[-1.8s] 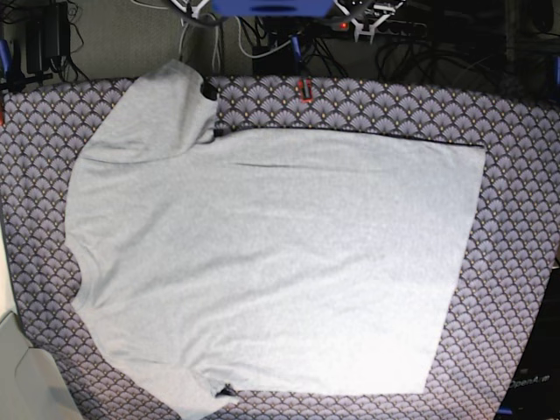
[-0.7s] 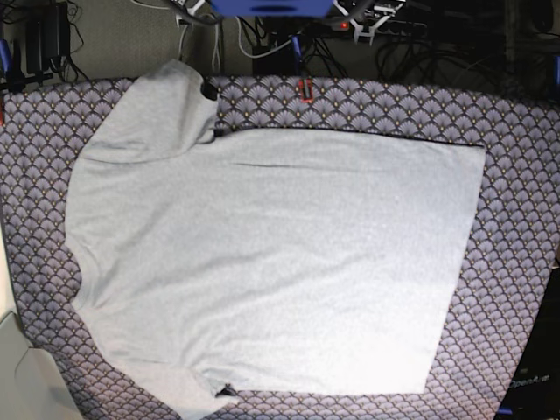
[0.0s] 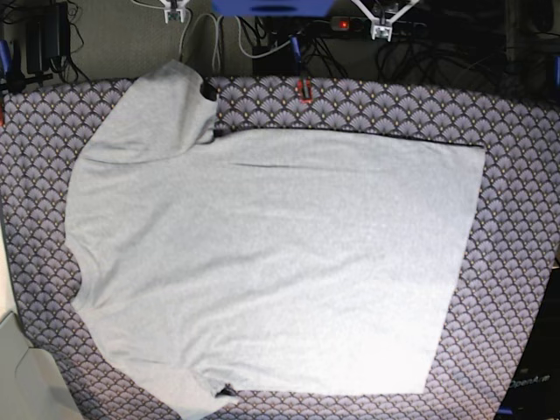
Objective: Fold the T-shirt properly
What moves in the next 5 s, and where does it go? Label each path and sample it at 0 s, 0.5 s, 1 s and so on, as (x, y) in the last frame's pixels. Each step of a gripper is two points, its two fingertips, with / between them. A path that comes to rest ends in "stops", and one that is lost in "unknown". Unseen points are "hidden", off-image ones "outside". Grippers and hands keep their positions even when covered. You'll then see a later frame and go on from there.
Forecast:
robot's left gripper: (368, 9)/(368, 9) (395, 42)/(395, 42) (404, 39)/(404, 39) (459, 82)/(447, 81) (469, 112)/(443, 111) (469, 131)/(444, 131) (476, 134)/(450, 135) (486, 139)/(461, 140) (480, 141)/(456, 143) (500, 148)/(482, 159) (488, 156)/(472, 167)
robot's right gripper: outside outside (163, 13)/(162, 13) (140, 69)/(135, 70) (123, 122)/(104, 116) (125, 129)/(112, 119) (123, 116)/(110, 106) (147, 107)/(135, 99) (147, 102)/(146, 101) (148, 105)/(146, 104) (147, 107)/(145, 106)

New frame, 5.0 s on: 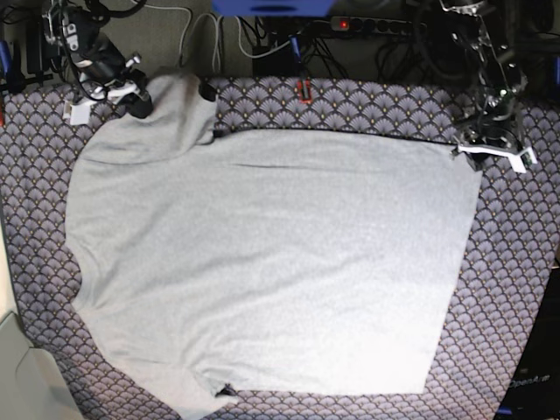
light grey T-shirt: (263, 251) (263, 251) (263, 251) (263, 255) (259, 279) (256, 299) (255, 303) stops
robot's left gripper: (488, 156)/(472, 167) (471, 156)/(458, 165) (463, 157)/(462, 158) (477, 186)/(476, 187) (471, 240)/(470, 241) (449, 274)/(448, 274) (459, 302)/(457, 303) (444, 299)/(443, 299) (447, 308)/(445, 309) (462, 308)/(431, 314) (478, 261)/(450, 270)
robot's right gripper: (147, 107)/(145, 106) (146, 107)/(145, 106) (147, 110)/(146, 109) (138, 160)/(137, 160) (108, 218)/(107, 217) (106, 268)/(105, 267) (110, 293)/(108, 293) (115, 288)/(114, 288) (118, 298)/(117, 298) (122, 306)/(102, 304) (88, 256)/(70, 250)

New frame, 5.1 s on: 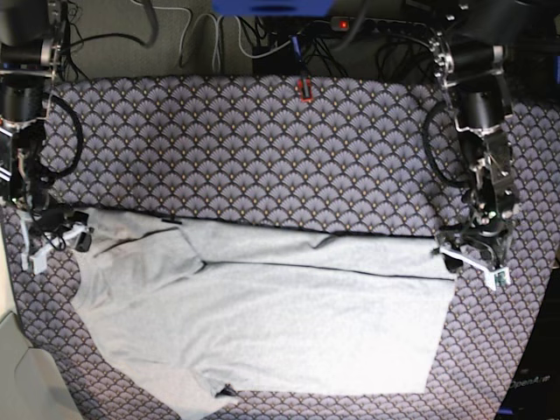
light grey T-shirt: (254, 305) (254, 305) (254, 305) (254, 305) (254, 305) (254, 305) (262, 283) (272, 256) (279, 236) (282, 224) (280, 215)
robot's left gripper: (477, 260)/(449, 269) (475, 253)/(446, 262) (470, 247)/(441, 256) (463, 254)/(435, 264) (457, 251)/(430, 261) (443, 253)/(440, 254) (457, 224)/(454, 224) (478, 180)/(475, 181) (478, 156)/(476, 156) (482, 145)/(479, 145) (482, 134)/(479, 134)
robot's right gripper: (89, 250)/(71, 244) (89, 235)/(71, 229) (87, 228)/(85, 227) (87, 226)/(85, 226) (87, 226)/(85, 226) (85, 225)/(84, 224) (88, 200)/(86, 200) (83, 163)/(82, 163) (89, 144)/(88, 144) (92, 136)/(90, 136) (83, 131)/(81, 131)

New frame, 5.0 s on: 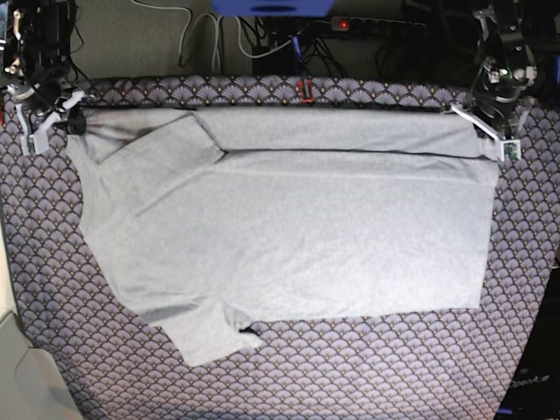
robot's left gripper: (482, 134)/(479, 134) (482, 134)/(479, 134) (508, 132)/(482, 136) (520, 236)/(494, 243) (481, 278)/(456, 285) (476, 272)/(453, 281) (469, 275)/(446, 281) (470, 276)/(447, 282) (486, 273)/(463, 279) (487, 276)/(464, 283) (491, 281)/(468, 287)
robot's right gripper: (83, 131)/(81, 131) (83, 128)/(81, 128) (74, 127)/(56, 127) (53, 229)/(34, 230) (89, 288)/(71, 286) (116, 283)/(98, 281) (120, 281)/(101, 280) (117, 275)/(99, 274) (110, 270)/(108, 270) (113, 272)/(111, 272) (115, 270)/(113, 270)

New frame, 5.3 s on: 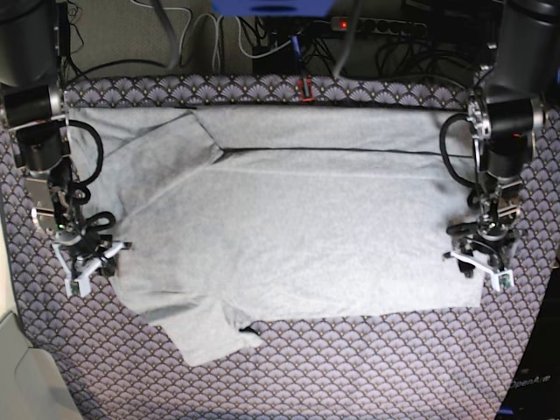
light grey T-shirt: (280, 215) (280, 215) (281, 215) (280, 207) (280, 195) (281, 183) (280, 174) (281, 170) (282, 165) stops
robot's left gripper: (489, 271)/(466, 278) (483, 267)/(472, 271) (481, 269)/(480, 269) (482, 273)/(480, 273) (496, 246)/(494, 247) (509, 227)/(507, 228) (506, 200)/(505, 200) (510, 188)/(508, 189) (509, 182)/(507, 182) (514, 179)/(499, 182) (524, 178)/(501, 183)
robot's right gripper: (115, 270)/(113, 270) (115, 270)/(113, 270) (112, 270)/(110, 270) (103, 262)/(101, 262) (90, 238)/(88, 239) (81, 219)/(79, 219) (83, 200)/(81, 200) (85, 185)/(83, 186) (84, 172)/(82, 172) (85, 163)/(81, 164) (62, 168)/(44, 170)

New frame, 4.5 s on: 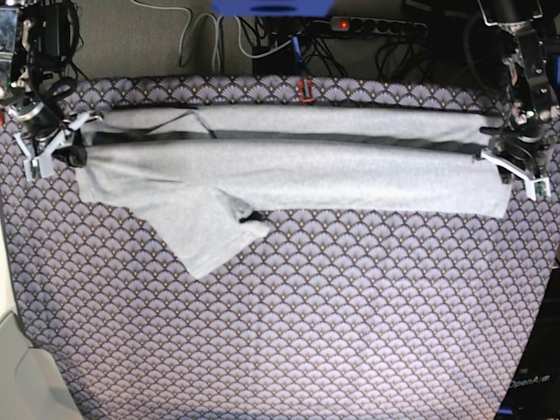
robot's left gripper: (512, 179)/(501, 182) (521, 178)/(498, 183) (549, 166)/(528, 176) (538, 139)/(517, 148) (537, 139)/(516, 148) (537, 140)/(516, 149) (537, 150)/(516, 160) (536, 172)/(514, 182) stops
robot's right gripper: (85, 163)/(82, 164) (69, 166)/(51, 169) (96, 247)/(77, 251) (166, 252)/(148, 257) (192, 263)/(175, 268) (206, 258)/(195, 261) (196, 239)/(194, 240) (150, 223)/(148, 224) (150, 180)/(148, 180) (152, 166)/(150, 166) (153, 154)/(151, 155)

